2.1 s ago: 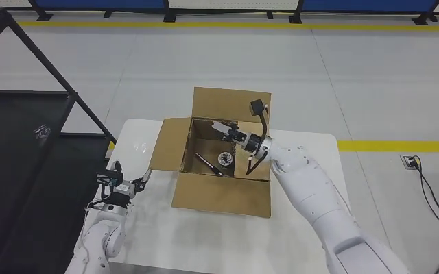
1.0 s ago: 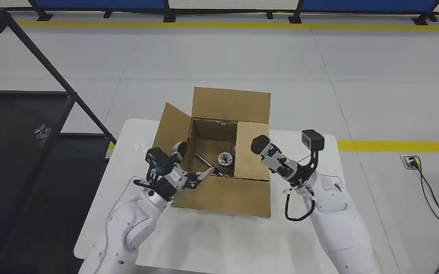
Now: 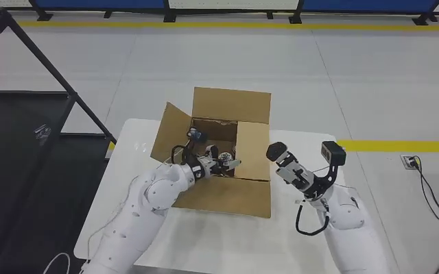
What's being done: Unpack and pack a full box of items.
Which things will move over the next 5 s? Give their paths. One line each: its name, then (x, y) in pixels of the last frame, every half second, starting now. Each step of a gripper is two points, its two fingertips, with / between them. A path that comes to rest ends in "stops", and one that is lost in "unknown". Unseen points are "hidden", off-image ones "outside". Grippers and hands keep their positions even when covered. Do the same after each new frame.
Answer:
robot's left gripper: (214, 150)/(241, 162) (230, 158)/(255, 167) (244, 149)/(268, 159) (256, 143)/(282, 155) (273, 149)/(300, 162) (277, 156)/(307, 169) (280, 155)/(310, 167) (277, 155)/(308, 165) (278, 133)/(305, 142) (238, 104)/(257, 113) (173, 114)/(186, 123)
robot's right gripper: (280, 172)/(271, 145) (296, 180)/(287, 152) (299, 178)/(289, 151) (329, 177)/(318, 154) (337, 178)/(325, 167) (348, 174)/(333, 164) (346, 171)/(333, 160) (345, 169)/(332, 158) (349, 167)/(335, 156) (284, 161)/(296, 136) (249, 156)/(272, 130)

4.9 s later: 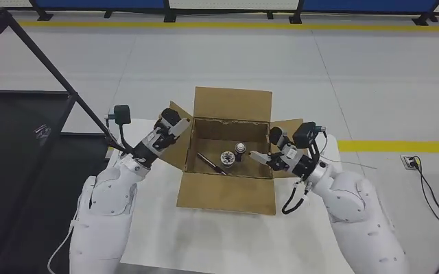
small blue spray can: (239, 152) (239, 152) (239, 152) (239, 152) (239, 152) (250, 146) (260, 139) (306, 150) (319, 164) (316, 171) (316, 171)
robot's left gripper: (174, 113)/(188, 121) (171, 115)/(186, 123) (151, 132)/(157, 133) (142, 134)/(140, 133) stops
robot's right gripper: (249, 156)/(272, 130) (234, 159)/(262, 133) (221, 159)/(250, 138) (224, 155)/(254, 140) (229, 151)/(244, 144) (229, 137)/(238, 132) (242, 130)/(253, 125) (323, 138)/(338, 139) (317, 156)/(329, 157) (311, 163)/(326, 164) (304, 162)/(339, 166)

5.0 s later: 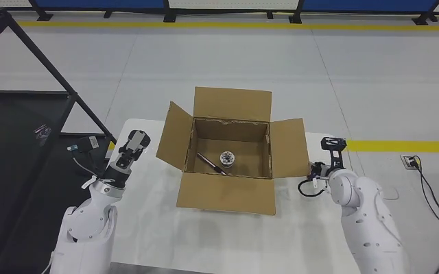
cardboard box: (228, 151) (228, 151) (228, 151) (228, 151) (228, 151) (228, 151) (228, 151) (227, 153) (226, 156) (224, 159) (224, 160)
black and silver pen: (212, 164) (212, 164) (212, 164) (212, 164) (212, 164) (212, 164) (212, 164) (211, 166) (209, 170) (208, 173) (207, 175)
robot's left gripper: (142, 134)/(140, 133) (140, 137)/(138, 137) (128, 140)/(122, 139) (128, 140)/(122, 139) (128, 140)/(122, 139) (128, 140)/(122, 139) (128, 140)/(122, 139) (123, 140)/(117, 138) (126, 137)/(122, 134) stops
robot's right gripper: (304, 162)/(339, 166) (311, 125)/(358, 132) (226, 140)/(261, 119) (218, 148)/(250, 127) (218, 148)/(250, 127) (217, 149)/(249, 128) (208, 159)/(240, 143) (208, 171)/(236, 152) (202, 178)/(227, 154) (200, 185)/(222, 157) (205, 175)/(232, 150)

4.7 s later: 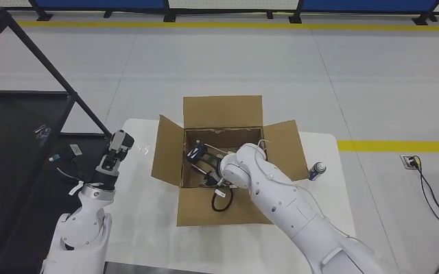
round silver metal part: hidden hidden hidden hidden hidden hidden (218, 169) (218, 169) (218, 168) (217, 165) (213, 156)
robot's left gripper: (125, 135)/(121, 132) (121, 134)/(115, 132) (114, 150)/(112, 152) (109, 154)/(107, 155) (105, 154)/(101, 155) (106, 152)/(102, 154) (111, 151)/(108, 153) (112, 152)/(109, 154) (112, 152)/(109, 155) (112, 152)/(109, 154) (121, 149)/(120, 153)
robot's right gripper: (199, 188)/(222, 159) (205, 181)/(229, 152) (196, 180)/(220, 151) (186, 186)/(206, 154) (175, 185)/(196, 152) (195, 169)/(220, 143) (205, 178)/(230, 155) (203, 181)/(229, 160) (205, 178)/(230, 162) (209, 168)/(220, 160) (203, 156)/(211, 147)

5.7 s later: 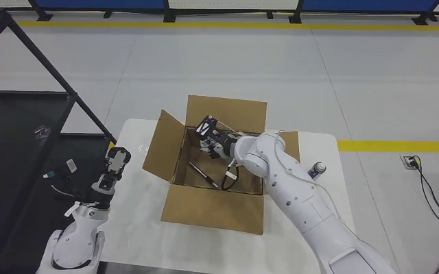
round silver metal part: (209, 144) (239, 147) (270, 151) (295, 169) (319, 191) (318, 191) (318, 190) (318, 190) (318, 190) hidden hidden
robot's left gripper: (121, 149)/(121, 153) (121, 149)/(121, 153) (121, 149)/(121, 153) (121, 149)/(121, 153) (121, 149)/(121, 153) (121, 149)/(121, 153) (121, 149)/(121, 153) (121, 149)/(121, 153) (118, 153)/(118, 155) (103, 156)/(99, 157) (101, 155)/(94, 154)
robot's right gripper: (202, 149)/(211, 137) (199, 150)/(208, 138) (249, 156)/(262, 144) (321, 175)/(337, 171) (313, 192)/(325, 189) (311, 192)/(323, 189) (309, 194)/(325, 189) (306, 190)/(339, 182) (294, 161)/(337, 143) (229, 165)/(257, 136) (199, 171)/(225, 145)

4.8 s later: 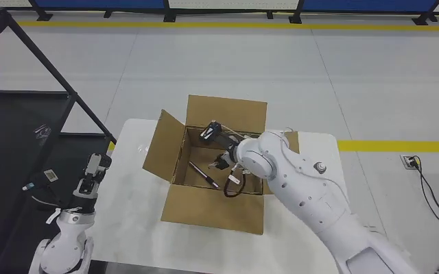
robot's left gripper: (101, 155)/(96, 156) (99, 152)/(91, 151) (100, 150)/(92, 148) (99, 150)/(92, 147) (99, 149)/(91, 146) (100, 151)/(93, 147) (100, 153)/(93, 150) (98, 154)/(90, 152) (97, 155)/(87, 153) stops
robot's right gripper: (208, 169)/(233, 141) (197, 180)/(221, 154) (200, 195)/(220, 166) (202, 198)/(222, 168) (201, 196)/(221, 167) (192, 201)/(213, 173) (196, 200)/(218, 173) (202, 191)/(212, 178) (207, 184)/(215, 175) (207, 188)/(215, 179) (210, 188)/(214, 183)

